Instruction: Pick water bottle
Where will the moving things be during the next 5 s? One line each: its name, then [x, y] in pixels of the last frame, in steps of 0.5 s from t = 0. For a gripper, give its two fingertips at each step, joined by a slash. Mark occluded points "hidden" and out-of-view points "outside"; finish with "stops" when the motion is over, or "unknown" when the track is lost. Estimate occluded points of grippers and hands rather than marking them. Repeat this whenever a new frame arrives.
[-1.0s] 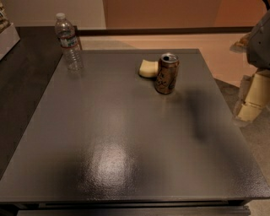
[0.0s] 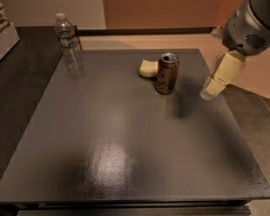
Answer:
robot gripper: [206, 97]/[206, 87] [182, 77]/[182, 67] [154, 65]/[156, 55] [129, 58]/[133, 48] [114, 56]/[118, 47] [100, 54]/[105, 45] [90, 52]/[96, 43] [86, 54]/[92, 45] [78, 57]/[84, 48] [71, 58]/[78, 48] [65, 59]/[72, 49]

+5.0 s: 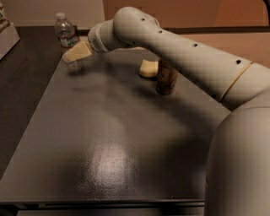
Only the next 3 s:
clear plastic water bottle: [69, 43] [69, 43] [69, 43] [69, 43] [69, 42] [68, 38] [65, 31]
robot gripper: [65, 59]/[72, 49] [59, 57]/[67, 46] [54, 54]/[63, 43] [52, 49]/[60, 40] [54, 42]/[60, 37] [54, 37]/[59, 33] [51, 29]/[56, 25]

